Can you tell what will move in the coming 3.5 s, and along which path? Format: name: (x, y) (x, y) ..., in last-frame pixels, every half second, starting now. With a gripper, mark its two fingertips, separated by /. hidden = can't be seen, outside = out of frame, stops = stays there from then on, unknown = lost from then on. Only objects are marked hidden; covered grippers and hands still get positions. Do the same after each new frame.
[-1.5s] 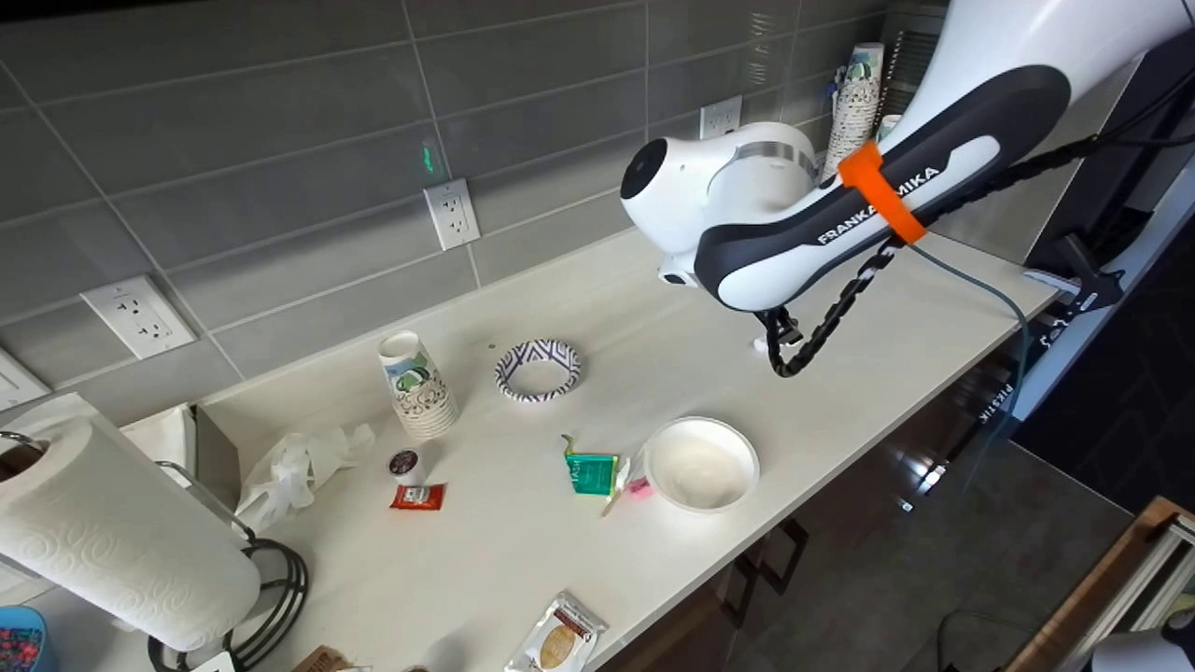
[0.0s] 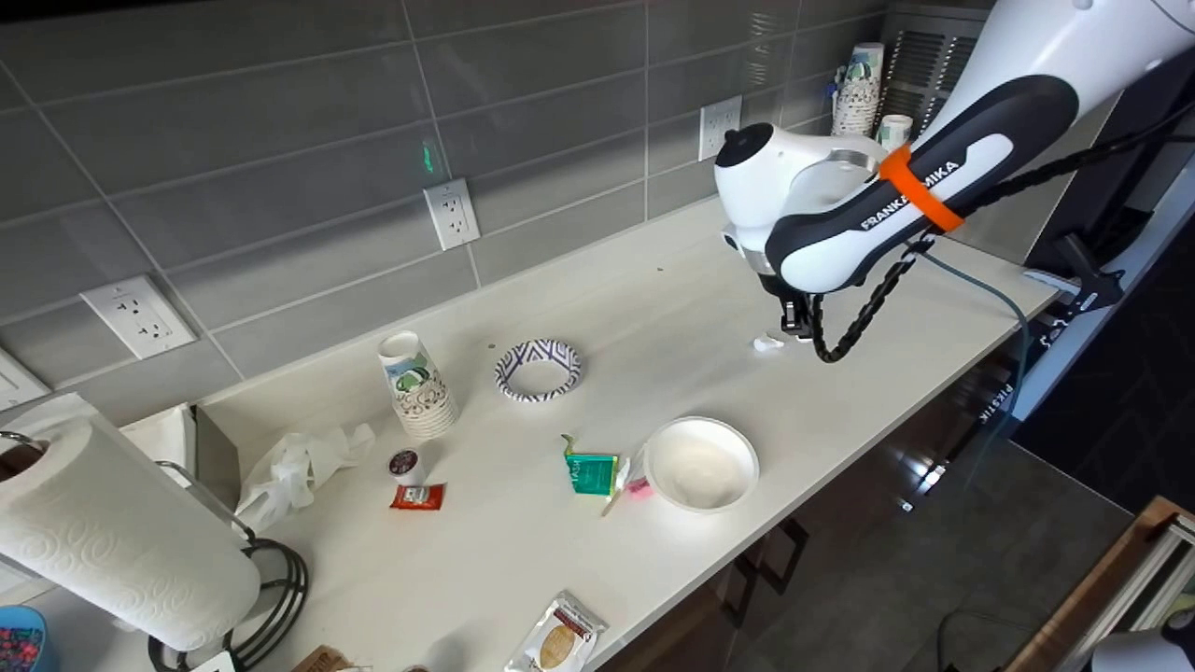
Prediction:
small white creamer cup: (803, 336) (805, 339) (801, 349) (800, 359) (801, 362) stops
gripper: (806, 320)/(806, 333) (810, 321)/(808, 334) (808, 337)/(804, 348) (805, 348)/(801, 359) (809, 352)/(804, 362) (813, 351)/(807, 368) (817, 334)/(801, 372) (811, 320)/(788, 357)

